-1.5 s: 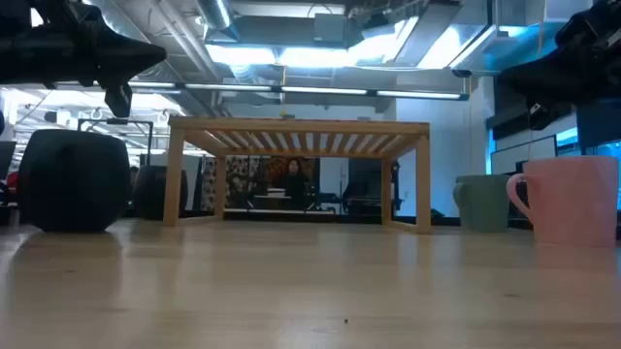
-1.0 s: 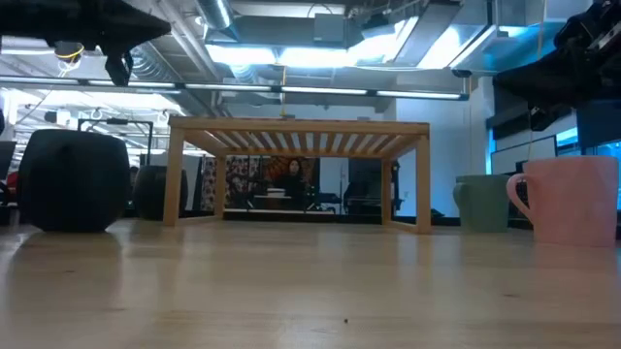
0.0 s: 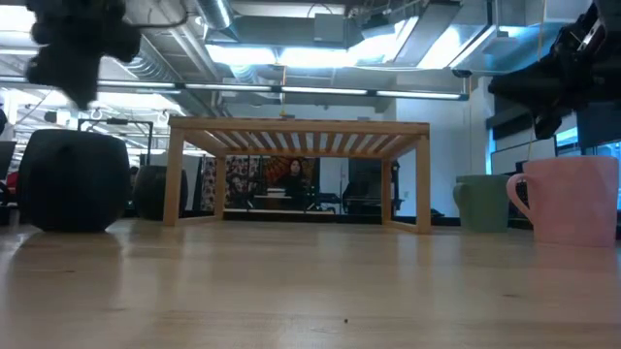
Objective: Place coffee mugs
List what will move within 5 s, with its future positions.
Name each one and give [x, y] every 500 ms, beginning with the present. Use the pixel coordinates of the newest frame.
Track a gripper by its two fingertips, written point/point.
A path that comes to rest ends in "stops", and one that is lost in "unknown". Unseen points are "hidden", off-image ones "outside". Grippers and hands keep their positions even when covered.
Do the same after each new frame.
black mug: [74, 180] [71, 180] [69, 180] [66, 179] [131, 70] [195, 43] [227, 90] [229, 96] [231, 102] [232, 107] [233, 107]
robot's left gripper: [81, 113]/[88, 105] [61, 139]/[73, 137] [49, 158]/[60, 156] [48, 172]/[51, 172] [121, 68]/[122, 67] [191, 50]/[192, 50] [216, 103]/[217, 103] [216, 108]/[217, 108] [212, 114]/[213, 114] [213, 114]/[218, 114] [220, 114]/[228, 113]

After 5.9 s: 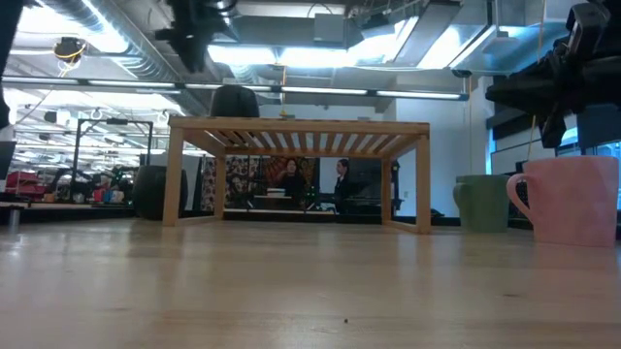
black mug: [160, 192] [160, 192] [160, 192] [160, 192] [160, 192] [164, 182] [170, 165] [167, 131] [181, 69] [239, 4] [278, 22]
robot's left gripper: [192, 76]/[199, 75] [160, 117]/[169, 118] [157, 140]/[166, 141] [154, 164]/[161, 165] [156, 178]/[163, 179] [161, 183]/[162, 183] [157, 160]/[158, 160] [159, 116]/[160, 116] [166, 82]/[167, 82] outside [266, 16]/[267, 15]

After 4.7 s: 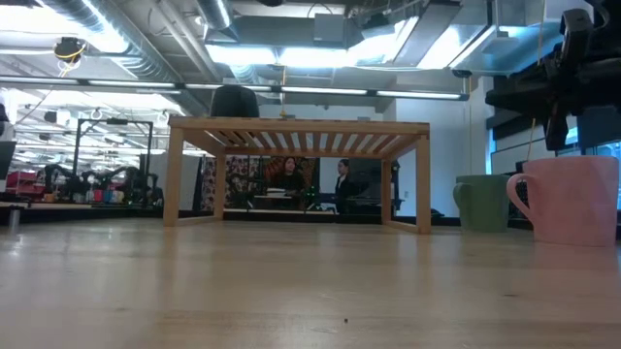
black mug: [271, 0] [282, 37] [283, 83] [284, 101] [285, 104] [288, 110] stops
robot's left gripper: outside [272, 43]/[272, 42] [275, 81]/[275, 80] [276, 100]/[277, 100] [277, 102]/[278, 102] [280, 104]/[282, 104] [280, 96]/[283, 98] [285, 18]/[286, 10] outside outside outside
robot's right gripper: [486, 96]/[486, 99] [486, 96]/[486, 99] [486, 96]/[486, 99] [486, 96]/[486, 99] [486, 96]/[486, 99] [486, 96]/[486, 99] [486, 96]/[486, 99] [486, 97]/[486, 99] [488, 56]/[488, 59] [432, 6]/[432, 9] outside

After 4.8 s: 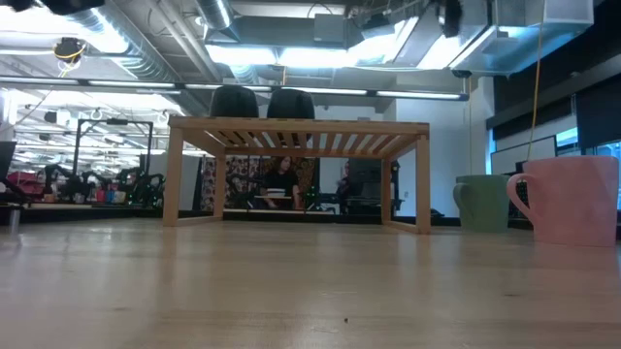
black mug: hidden hidden hidden hidden hidden [230, 66] [232, 62] [258, 48] [328, 16] [341, 63] [351, 102]
robot's left gripper: [9, 6]/outside outside outside outside [183, 83]/[184, 82] [209, 83]/[210, 82] [207, 80]/[209, 79] [197, 67]/[203, 61] outside stops
robot's right gripper: outside outside outside outside outside [281, 6]/[293, 18] [254, 21]/[266, 28] [263, 15]/[268, 18] outside [352, 42]/[356, 43] [352, 81]/[356, 83]

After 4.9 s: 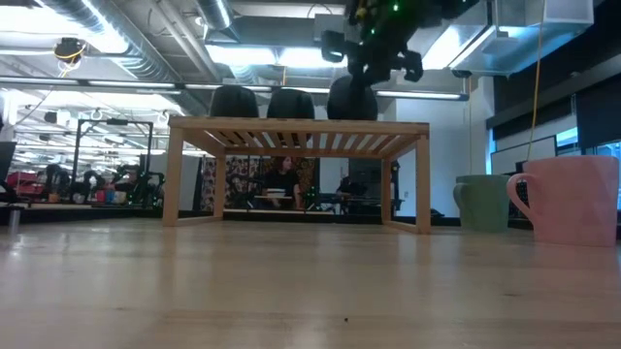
black mug: [352, 101] [348, 106] [343, 111] stops
robot's right gripper: [352, 79]/[357, 80] [352, 92]/[356, 93] [343, 98]/[347, 99] [341, 94]/[358, 98] [340, 14]/[354, 31] outside outside outside outside outside outside

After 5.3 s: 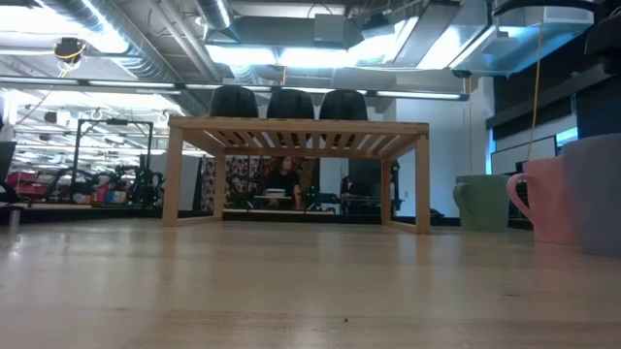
gray-purple mug: [607, 196] [580, 154] [543, 114] [464, 84] [384, 54] [371, 84] [355, 94] stops
robot's right gripper: outside outside [603, 86]/[608, 88] [465, 38]/[469, 39] [407, 41]/[410, 42] [388, 73]/[391, 73] [370, 86]/[373, 86] [362, 88]/[370, 90] [360, 62]/[379, 68] outside/[430, 11] [511, 59]/[531, 67]

